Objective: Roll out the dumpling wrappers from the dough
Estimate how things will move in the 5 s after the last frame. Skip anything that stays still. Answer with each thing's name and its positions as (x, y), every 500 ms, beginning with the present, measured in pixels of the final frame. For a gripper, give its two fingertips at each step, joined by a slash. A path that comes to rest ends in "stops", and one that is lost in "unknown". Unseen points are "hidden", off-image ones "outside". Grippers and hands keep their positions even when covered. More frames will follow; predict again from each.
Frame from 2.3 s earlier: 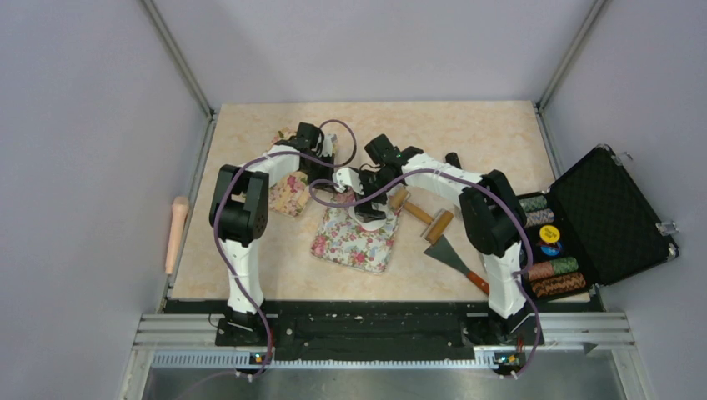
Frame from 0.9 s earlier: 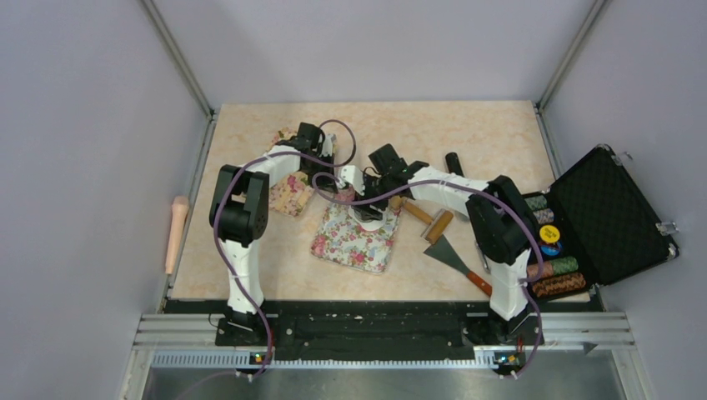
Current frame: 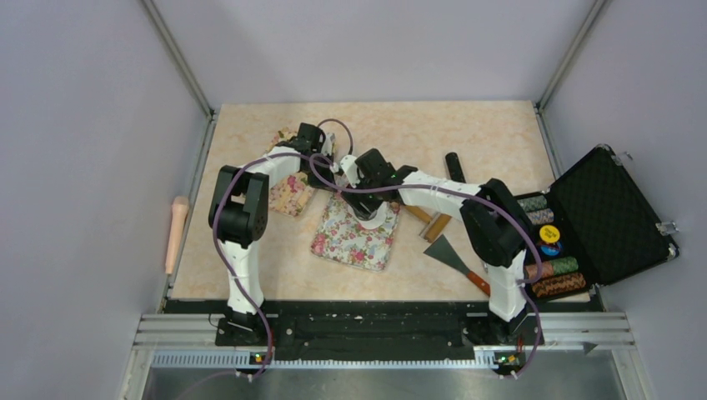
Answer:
metal scraper with wooden handle: (455, 262) (456, 263) (456, 263) (458, 263) (456, 253) (444, 223) (440, 234) (437, 238) (436, 225) (427, 209) (413, 188)
wooden double-ended roller: (423, 217) (423, 216) (423, 215) (423, 215) (418, 208) (407, 190) (412, 189) (415, 189) (416, 188) (416, 185) (417, 183)
left gripper: (328, 190)/(336, 188) (328, 193)/(338, 190) (330, 185)/(340, 184) (330, 178)/(341, 176) (332, 176)/(342, 173) (338, 179)/(350, 175) (343, 185)/(355, 181) (346, 189)/(358, 185) (351, 189)/(361, 184) (369, 188)/(377, 182) (377, 181)/(382, 174)
right gripper: (360, 210)/(373, 214) (379, 207)/(394, 214) (435, 251)/(452, 258) (463, 273)/(478, 274) (468, 265)/(479, 258) (463, 233)/(471, 225) (457, 245)/(465, 236) (456, 253)/(464, 242) (456, 238)/(462, 228) (445, 222)/(451, 213) (435, 203)/(443, 194)

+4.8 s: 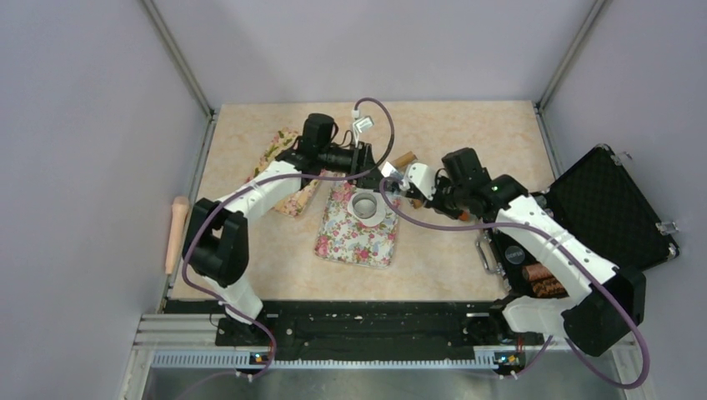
metal scraper with wooden handle: (421, 198) (398, 168) (376, 141) (375, 145) (375, 150) (375, 155) (384, 159) (391, 182) (389, 204) (382, 205) (377, 205)
left gripper: (382, 188)/(388, 180) (366, 167)/(371, 161) (350, 149)/(354, 143) (341, 159)/(343, 150) (350, 164)/(354, 155) (358, 169)/(366, 161) (346, 159)/(354, 152) (332, 170)/(340, 165) (331, 189)/(339, 186) (329, 192)/(336, 190) (326, 192)/(333, 190)
right gripper: (437, 211)/(444, 203) (430, 185)/(442, 173) (423, 160)/(439, 145) (418, 149)/(426, 144) (409, 149)/(413, 144) (400, 149)/(401, 145) (406, 151)/(403, 146) (408, 176)/(404, 170) (399, 203)/(395, 196) (388, 208)/(384, 200) (382, 207)/(377, 199)

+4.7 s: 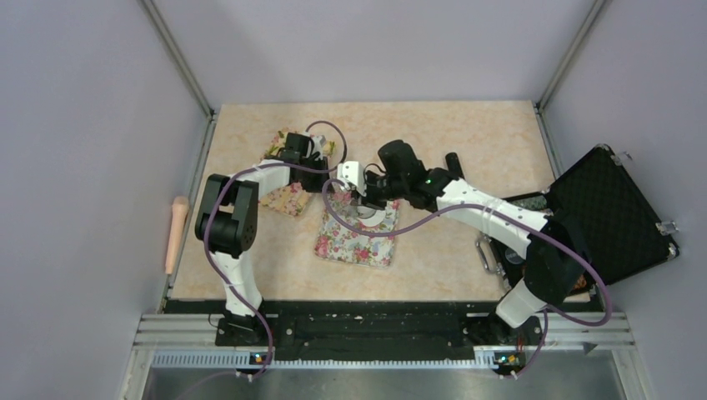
metal scraper with wooden handle: (378, 204) (377, 206) (372, 214) (360, 224) (376, 209) (378, 205) (378, 203) (377, 203) (376, 208) (384, 213) (391, 211)
right gripper: (382, 207)/(378, 199) (381, 208)/(377, 200) (381, 214)/(377, 207) (372, 223)/(367, 215) (383, 210)/(378, 202) (382, 206)/(378, 198) (382, 204)/(378, 197) (381, 204)/(377, 196) (383, 210)/(379, 202) (393, 214)/(388, 206) (400, 212)/(396, 205)

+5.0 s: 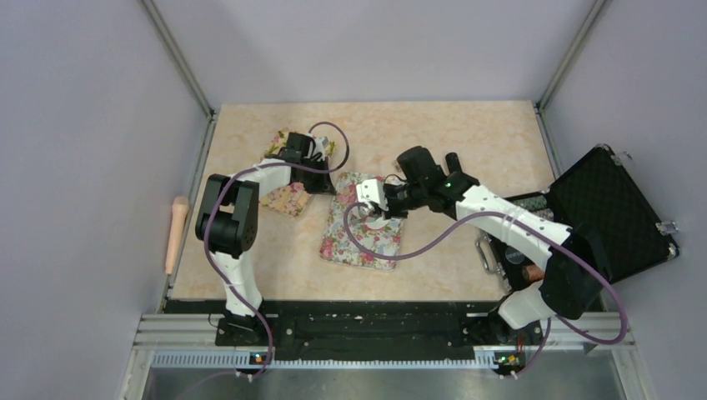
metal scraper with wooden handle: (391, 211) (393, 210) (393, 212) (390, 202) (381, 202) (378, 205) (384, 210) (390, 208) (391, 206) (388, 207) (378, 217)
right gripper: (401, 212)/(397, 204) (404, 209)/(399, 202) (406, 211)/(400, 204) (401, 201)/(395, 194) (391, 201)/(385, 195) (388, 205)/(382, 198) (395, 210)/(391, 202) (403, 212)/(399, 204) (406, 210)/(403, 202) (398, 216)/(398, 208) (379, 231)/(384, 225)

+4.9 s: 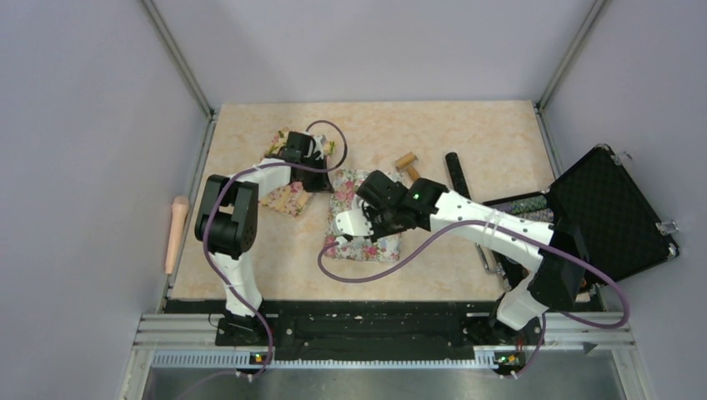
metal scraper with wooden handle: (378, 217) (377, 218) (376, 220) (376, 221) (376, 220) (375, 217) (373, 210) (371, 202) (365, 194) (360, 188) (357, 184)
right gripper: (379, 231)/(384, 224) (377, 233)/(383, 227) (376, 235)/(381, 229) (374, 236)/(380, 229) (374, 235)/(380, 228) (373, 230)/(379, 223) (371, 222)/(377, 216) (368, 214)/(374, 207) (361, 205)/(366, 198) (355, 197)/(361, 190) (354, 192)/(359, 185)

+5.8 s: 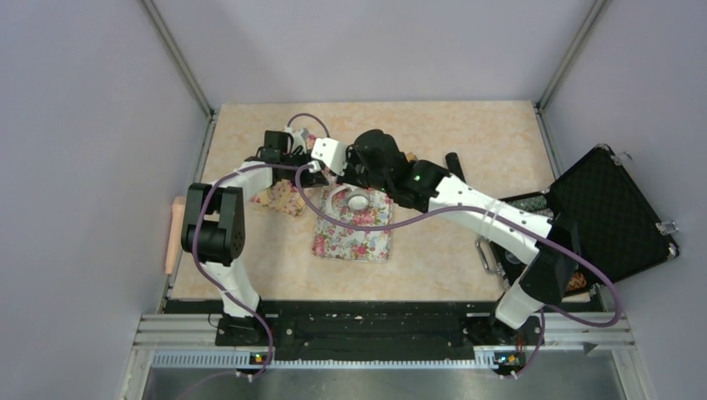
metal scraper with wooden handle: (351, 179) (345, 187) (338, 196) (331, 202) (326, 200) (325, 188) (326, 167) (349, 161) (384, 165) (401, 176) (410, 177)
flat white dough sheet: (340, 197) hidden hidden hidden hidden hidden hidden hidden (352, 167) stops
left gripper: (321, 187)/(328, 183) (318, 186)/(324, 182) (313, 184)/(320, 180) (311, 184)/(317, 179) (312, 185)/(318, 180) (312, 185)/(318, 180) (312, 185)/(318, 180) (319, 183)/(326, 179) (331, 181)/(340, 177) (345, 190)/(356, 189) (345, 193)/(353, 193)
right gripper: (352, 183)/(356, 176) (342, 196)/(347, 192) (329, 211)/(336, 211) (320, 220)/(327, 222) (314, 219)/(322, 222) (312, 206)/(320, 209) (309, 184)/(316, 188) (340, 171)/(342, 172) (391, 162)/(387, 158) (410, 169)/(404, 164) (420, 170)/(415, 164)

